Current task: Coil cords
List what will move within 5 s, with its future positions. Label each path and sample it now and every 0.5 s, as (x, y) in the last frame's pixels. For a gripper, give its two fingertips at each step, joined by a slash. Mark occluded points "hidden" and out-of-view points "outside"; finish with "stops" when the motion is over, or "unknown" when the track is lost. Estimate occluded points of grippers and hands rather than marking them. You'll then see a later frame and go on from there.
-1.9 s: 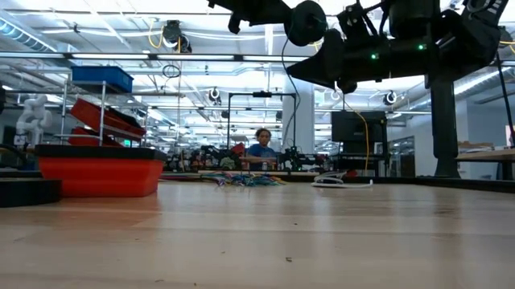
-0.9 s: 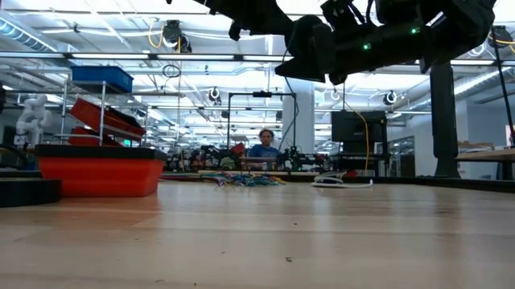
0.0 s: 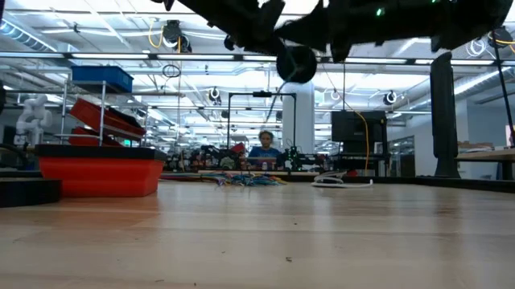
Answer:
black spool: (296, 63) (294, 63) (292, 61) (291, 60) (297, 54) (308, 44) (307, 47) (306, 49) (305, 52) (305, 54) (304, 56)
green cord: (274, 101) (332, 90) (343, 118) (348, 140) (331, 134) (328, 129) (328, 129) (327, 129) (326, 131) (325, 134) (323, 137)
robot's left gripper: (288, 56)/(288, 56) (286, 53)/(286, 53) (284, 52)/(284, 52) (284, 51)/(284, 52) (291, 45)/(291, 45) (300, 37)/(300, 37) (300, 38)/(300, 37) (299, 40)/(299, 40) (299, 42)/(299, 41) (298, 47)/(298, 47) (298, 47)/(298, 47)
robot's right gripper: (278, 33)/(278, 33) (329, 63)/(329, 63) (309, 23)/(309, 23) (357, 92)/(355, 97) (321, 45)/(323, 50) (283, 44)/(287, 49) (276, 40)/(280, 47) (274, 40)/(278, 48) (275, 35)/(276, 39) (292, 39)/(292, 41) (276, 42)/(280, 55)

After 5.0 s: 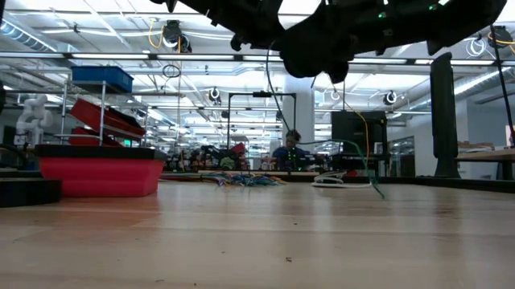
black spool: (304, 56) (304, 58) (299, 63) (297, 62) (296, 62) (290, 70) (295, 64) (298, 60) (300, 58) stops
green cord: (323, 137) (332, 140) (345, 140) (347, 143) (346, 138) (364, 128) (369, 152) (366, 169) stops
robot's left gripper: (298, 47)/(298, 47) (297, 47)/(297, 47) (290, 57)/(290, 57) (294, 46)/(294, 46) (288, 52)/(288, 52) (282, 64)/(282, 64) (289, 52)/(290, 52) (290, 52)/(290, 51) (293, 50)/(293, 50) (297, 44)/(297, 44) (298, 41)/(298, 41)
robot's right gripper: (276, 42)/(280, 55) (273, 38)/(274, 42) (303, 3)/(303, 3) (334, 70)/(334, 70) (301, 21)/(301, 21) (341, 1)/(341, 1) (383, 100)/(384, 101) (395, 119)/(399, 121) (313, 64)/(316, 68) (288, 87)/(294, 86) (283, 85)/(285, 86)

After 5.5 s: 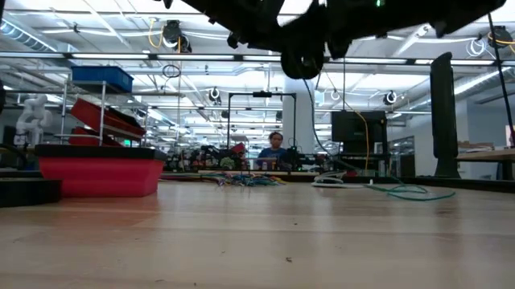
black spool: (302, 59) (300, 61) (299, 58) (291, 70) (285, 79) (287, 77) (288, 75) (292, 69) (297, 64) stops
green cord: (367, 169) (361, 155) (356, 158) (351, 148) (349, 142) (347, 158) (339, 173) (337, 177) stops
robot's left gripper: (293, 51)/(293, 51) (289, 55)/(290, 55) (292, 48)/(292, 48) (283, 64)/(283, 64) (278, 70)/(279, 70) (280, 68)/(280, 68) (281, 67)/(281, 67) (287, 58)/(287, 58) (290, 54)/(290, 54) stops
robot's right gripper: (274, 36)/(274, 36) (331, 44)/(331, 44) (301, 63)/(301, 63) outside outside (372, 59)/(373, 60) (381, 74)/(384, 76) (319, 59)/(322, 60) (290, 84)/(297, 82) (287, 89)/(288, 89) (283, 74)/(283, 74)

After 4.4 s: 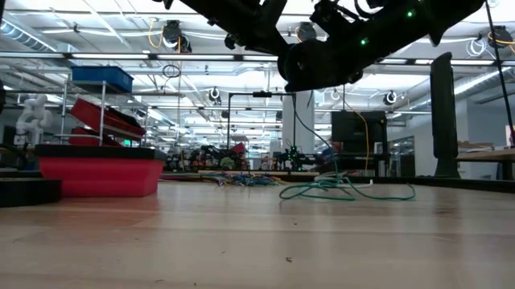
black spool: (298, 63) (296, 65) (294, 68) (292, 83) (291, 135) (296, 165) (303, 168) (308, 170) (313, 170) stops
green cord: (339, 177) (339, 178) (339, 178) (336, 181) (333, 187) stops
robot's left gripper: (290, 53)/(291, 53) (292, 51)/(293, 51) (288, 59)/(288, 59) (285, 62)/(285, 62) (289, 122)/(290, 122) (289, 161)/(290, 161) (291, 161)/(295, 163) (295, 158)/(300, 160) (297, 143)/(301, 143) (294, 155)/(298, 156) (290, 162)/(293, 163)
robot's right gripper: (288, 89)/(292, 89) (283, 79)/(283, 79) (300, 33)/(300, 33) (313, 41)/(313, 41) (311, 107)/(312, 106) (333, 150)/(335, 147) (329, 152)/(332, 150) stops

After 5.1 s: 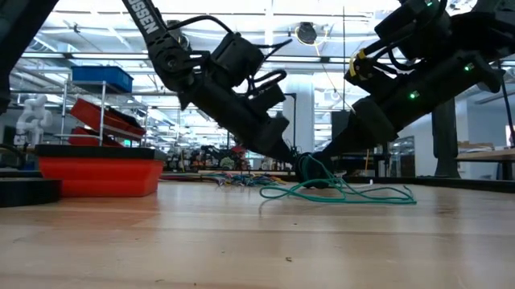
black spool: (315, 170) (315, 170) (315, 170) (316, 170) (317, 170) (319, 170) (322, 170) (323, 170) (323, 170) (326, 168) (327, 167)
green cord: (334, 189) (334, 189) (334, 189) (334, 189) (334, 189) (343, 191) (349, 193) stops
robot's left gripper: (290, 162)/(294, 163) (291, 166)/(295, 167) (293, 172)/(297, 174) (295, 169)/(299, 170) (297, 167)/(302, 168) (311, 188)/(312, 188) (310, 191)/(310, 191) (308, 189)/(308, 189) (309, 189)/(309, 189) (311, 187)/(311, 187) (312, 182)/(312, 182)
robot's right gripper: (326, 152)/(329, 151) (325, 151)/(328, 150) (324, 150)/(328, 149) (323, 149)/(327, 148) (321, 146)/(325, 145) (323, 149)/(326, 148) (326, 147)/(329, 146) (345, 137)/(348, 134) (336, 157)/(339, 154) (336, 164)/(336, 164) (335, 164)/(335, 164)

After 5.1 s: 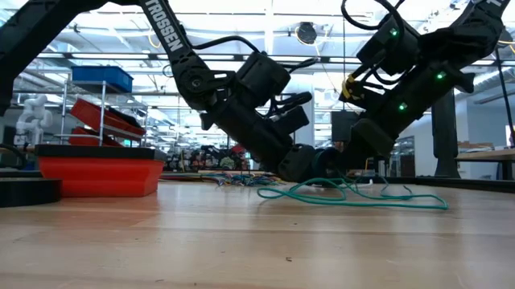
black spool: (327, 167) (324, 169) (328, 158) (333, 150) (334, 150) (335, 150) (335, 128) (336, 104) (333, 95) (332, 80) (336, 75)
green cord: (349, 192) (349, 192) (350, 191) (350, 189) (350, 189) (350, 189) (351, 186) (352, 181) (352, 179) (353, 176) (353, 174)
robot's left gripper: (310, 183)/(311, 184) (309, 187)/(309, 187) (314, 177)/(314, 177) (321, 166)/(321, 166) (321, 163)/(322, 164) (322, 158)/(323, 159) (323, 148)/(323, 148) (324, 112)/(324, 112) (324, 107)/(324, 107) (326, 94)/(326, 94) (332, 89)/(332, 89)
robot's right gripper: (337, 165)/(337, 165) (342, 158)/(345, 153) (340, 154)/(344, 149) (336, 153)/(339, 149) (336, 154)/(338, 150) (335, 154)/(338, 151) (339, 136)/(342, 132) (350, 104)/(354, 101) (361, 90)/(365, 86) (344, 86)/(348, 85) (338, 111)/(344, 107)

